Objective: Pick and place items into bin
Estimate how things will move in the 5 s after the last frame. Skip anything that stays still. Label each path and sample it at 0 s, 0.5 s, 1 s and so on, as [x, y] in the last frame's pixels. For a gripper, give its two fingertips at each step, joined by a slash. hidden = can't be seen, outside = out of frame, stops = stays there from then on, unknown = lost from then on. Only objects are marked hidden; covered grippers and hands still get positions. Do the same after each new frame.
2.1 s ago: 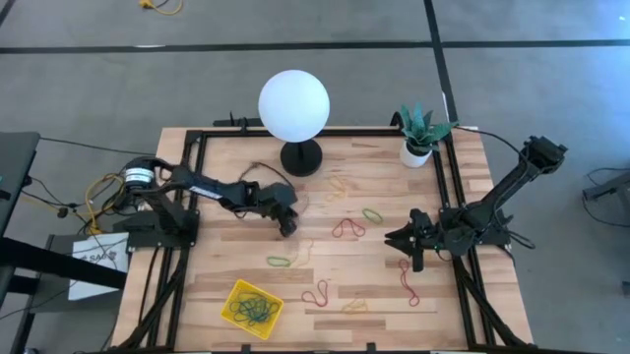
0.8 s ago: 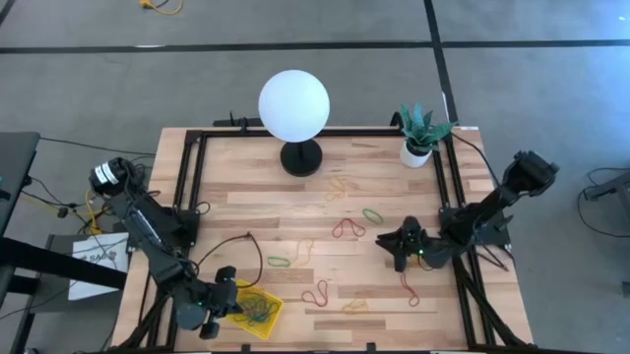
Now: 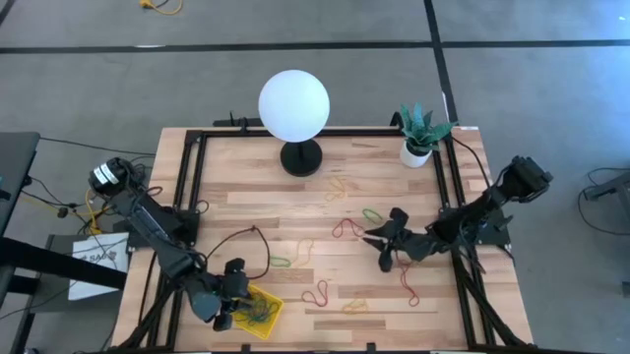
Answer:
red rubber band: [348, 228] [348, 228] [341, 227] [335, 225] [316, 240] [275, 286] [253, 301] [249, 300] [253, 301] stops
robot's left gripper: [253, 300]/[252, 306] [264, 265]/[264, 271] [244, 225]/[245, 228] [246, 230]/[246, 231] [248, 225]/[248, 226] [246, 216]/[247, 218] [247, 219]/[247, 220] [248, 226]/[248, 228] stops
robot's right gripper: [362, 237]/[364, 232] [354, 224]/[356, 219] [344, 224]/[346, 219] [340, 220]/[341, 217] [314, 232]/[314, 232] [270, 270]/[270, 270] [244, 310]/[244, 310] [245, 292]/[245, 292] [248, 299]/[248, 297] [253, 299]/[252, 290] [330, 263]/[331, 255]

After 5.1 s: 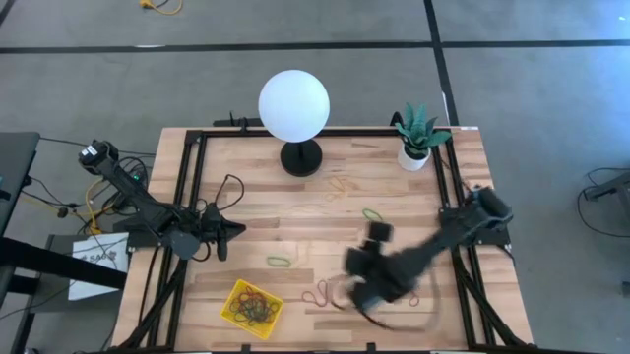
red rubber band: [408, 282] hidden hidden hidden hidden [263, 308] [256, 307] stops
robot's left gripper: [246, 227]/[246, 228] [245, 218]/[245, 220] [245, 218]/[245, 220] [244, 218]/[245, 219] [243, 213]/[244, 214] [244, 215]/[245, 216] [244, 216]/[245, 217] [244, 217]/[245, 218] [246, 216]/[246, 217] [245, 211]/[246, 212] [247, 208]/[248, 210]
robot's right gripper: [358, 257]/[360, 249] [400, 282]/[404, 277] [401, 278]/[407, 275] [400, 275]/[401, 275] [328, 287]/[328, 287] [267, 299]/[267, 299] [258, 299]/[258, 299] [262, 300]/[261, 294] [291, 278]/[291, 272] [339, 259]/[339, 254] [324, 285]/[323, 280]

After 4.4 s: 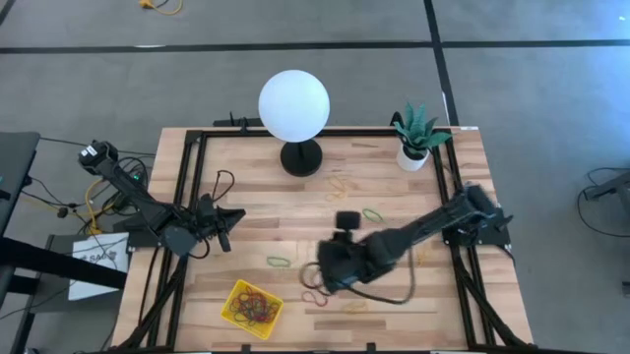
red rubber band: [317, 294] [317, 294] [317, 294] [317, 294] [317, 294] [316, 295] [303, 307] [267, 306] [258, 306] stops
robot's right gripper: [329, 246]/[330, 240] [325, 282]/[325, 277] [320, 305]/[319, 300] [322, 307]/[319, 299] [321, 308]/[318, 299] [322, 310]/[320, 302] [304, 304]/[304, 304] [270, 288]/[270, 288] [247, 310]/[247, 310] [244, 307]/[242, 302] [304, 279]/[302, 274]

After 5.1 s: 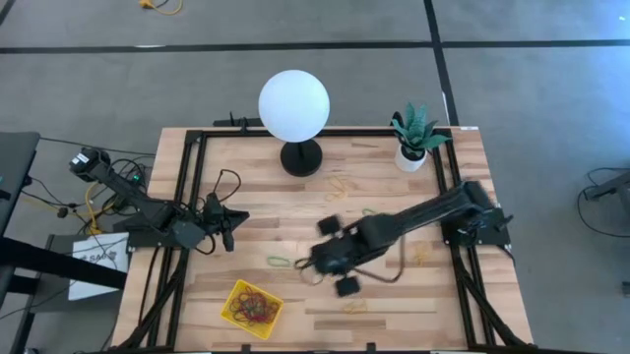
yellow rubber band: [421, 255] hidden hidden hidden hidden hidden hidden hidden [332, 299] [266, 312] [258, 314]
robot's left gripper: [249, 213]/[249, 215] [249, 212]/[250, 213] [249, 203]/[250, 204] stops
robot's right gripper: [326, 265]/[324, 260] [371, 241]/[371, 236] [404, 265]/[405, 261] [424, 253]/[426, 250] [418, 257]/[420, 253] [419, 262]/[421, 258] [418, 263]/[420, 259] [403, 265]/[403, 265] [340, 285]/[340, 285] [268, 309]/[268, 309] [258, 316]/[257, 311]

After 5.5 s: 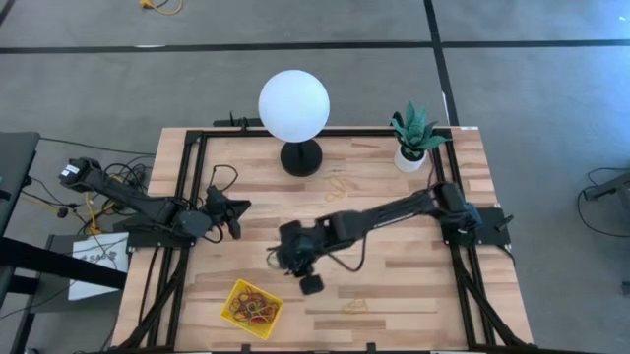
yellow rubber band: [337, 189] [337, 189] [336, 189] [335, 189] [327, 202] [290, 265] [256, 316] [245, 311] stops
robot's right gripper: [286, 275]/[284, 269] [333, 217]/[334, 211] [344, 200]/[346, 195] [341, 189]/[343, 185] [336, 189]/[336, 189] [294, 261]/[294, 261] [252, 317]/[252, 317] [244, 307]/[244, 307] [255, 302]/[254, 296] [279, 275]/[278, 269] [296, 258]/[296, 252]

